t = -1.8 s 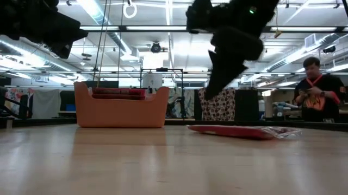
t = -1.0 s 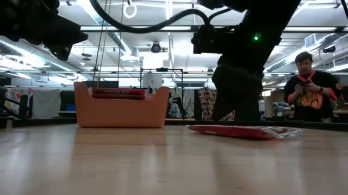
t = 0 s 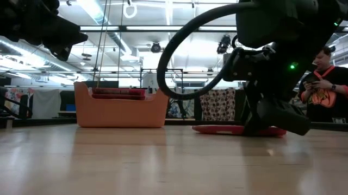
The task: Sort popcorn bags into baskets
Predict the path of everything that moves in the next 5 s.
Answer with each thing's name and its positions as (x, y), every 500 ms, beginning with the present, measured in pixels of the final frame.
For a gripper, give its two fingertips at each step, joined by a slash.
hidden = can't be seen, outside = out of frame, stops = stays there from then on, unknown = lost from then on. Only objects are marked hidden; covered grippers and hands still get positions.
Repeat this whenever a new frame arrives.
red popcorn bag in clear wrapper: (240, 130) (241, 129) (219, 112) (182, 68) (155, 53) (132, 43) (128, 52) (126, 60) (124, 80) (122, 91) (122, 91)
robot's left gripper: (87, 37)/(82, 29) (87, 37)/(82, 29) (87, 39)/(81, 32) (73, 13)/(64, 4) (64, 10)/(54, 1) outside outside outside outside outside outside
robot's right gripper: (245, 138)/(244, 126) (250, 137)/(248, 133) (228, 110)/(228, 109) (191, 62)/(191, 62) (161, 38)/(161, 38) (140, 36)/(140, 36) (136, 47)/(136, 46) (134, 51)/(134, 51) (131, 76)/(132, 76) (133, 79)/(136, 77) (136, 85)/(139, 83)

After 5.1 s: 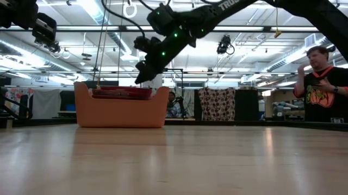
robot's left gripper: outside outside outside outside (48, 1)/outside outside outside outside outside stops
robot's right gripper: (136, 83)/(139, 81) (141, 67)/(143, 66) (168, 72)/(169, 71) (198, 67)/(199, 67) (226, 51)/(227, 52) (247, 34)/(247, 37) (262, 33)/(262, 36) (266, 31)/(265, 34) (266, 43)/(265, 46) stops

